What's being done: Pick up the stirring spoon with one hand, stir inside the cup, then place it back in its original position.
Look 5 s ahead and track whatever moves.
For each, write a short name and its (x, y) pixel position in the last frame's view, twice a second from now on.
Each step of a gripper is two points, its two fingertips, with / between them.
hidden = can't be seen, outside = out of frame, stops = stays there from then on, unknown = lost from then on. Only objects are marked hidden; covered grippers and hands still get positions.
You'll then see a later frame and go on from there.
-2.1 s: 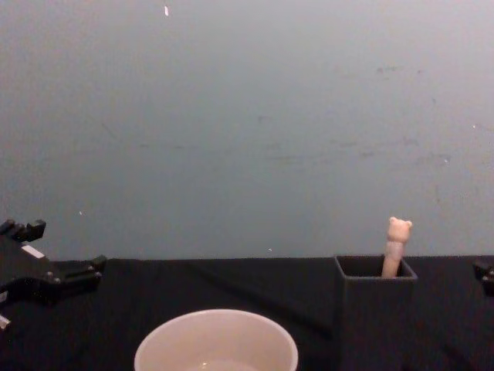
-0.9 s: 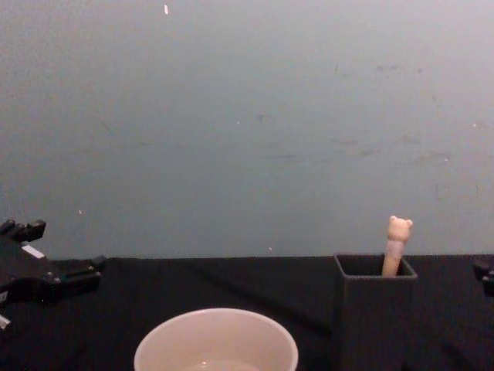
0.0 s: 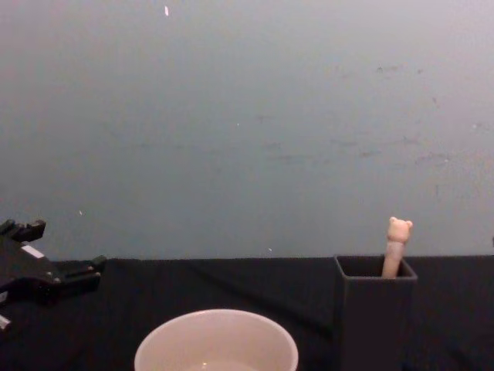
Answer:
spoon with pink bear handle: (385, 294) (385, 294) (385, 294) (385, 294) (385, 294) (385, 294) (385, 294) (389, 293) (395, 293) (394, 291) (390, 247)
robot's right gripper: outside outside (433, 263)/(485, 231) (390, 251)/(440, 228) (376, 248)/(426, 229) (376, 249)/(426, 230) (379, 247)/(422, 231) (392, 242)/(412, 235) (397, 240)/(409, 236) (394, 237)/(405, 233) (396, 190)/(407, 188)

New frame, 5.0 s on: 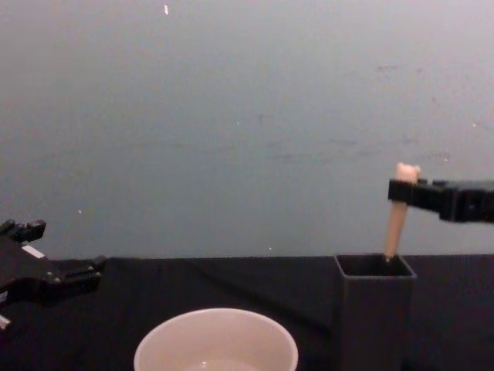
spoon with pink bear handle: (390, 247) (373, 179) (313, 180) (259, 274) (235, 286) (211, 297) (206, 307) (230, 317) (243, 321) (217, 309) (198, 301)
robot's right gripper: (396, 190)/(407, 188) (388, 111)/(399, 113) (328, 110)/(340, 112) (261, 202)/(273, 199) (218, 252)/(230, 245) (172, 261)/(186, 253) (206, 234)/(219, 229) (251, 241)/(263, 236) (230, 263)/(243, 256) (175, 264)/(189, 258) (196, 229)/(209, 225)

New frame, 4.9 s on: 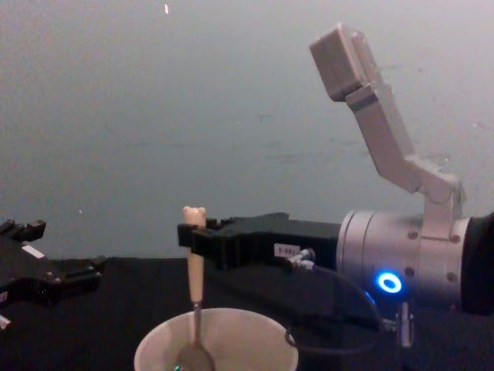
spoon with pink bear handle: (195, 298) (209, 312) (223, 326) (235, 325) (245, 313) (255, 301) (232, 324) (194, 320) (212, 309) (244, 298) (268, 248)
robot's right gripper: (188, 233)/(201, 229) (237, 223)/(249, 219) (249, 251)/(261, 244) (191, 258)/(204, 252) (204, 227)/(217, 224) (250, 229)/(262, 225) (235, 259)/(247, 253) (182, 260)/(196, 254) (212, 238)/(225, 233) (248, 235)/(261, 232) (274, 183)/(286, 183)

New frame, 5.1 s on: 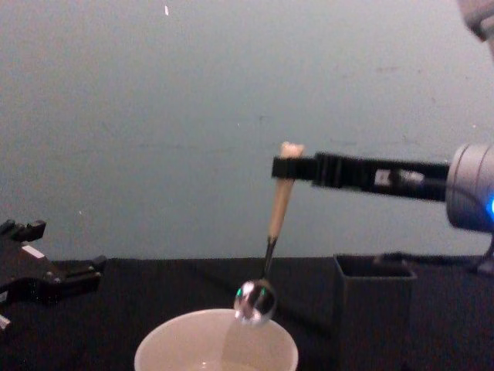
spoon with pink bear handle: (272, 236) (328, 150) (372, 170) (395, 200) (384, 245) (383, 279) (384, 291) stops
robot's right gripper: (284, 164)/(297, 165) (350, 83)/(361, 89) (409, 89)/(420, 93) (408, 133)/(419, 136) (394, 186)/(405, 188) (389, 222)/(401, 223) (389, 239)/(401, 239) (390, 238)/(401, 239) (376, 236)/(409, 238) (369, 236)/(418, 238) (413, 139)/(466, 152)

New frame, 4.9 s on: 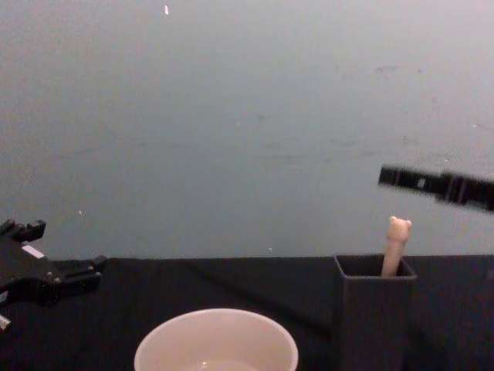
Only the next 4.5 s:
robot's right gripper: (395, 163)/(446, 173) (456, 217)/outside (459, 275)/outside stops

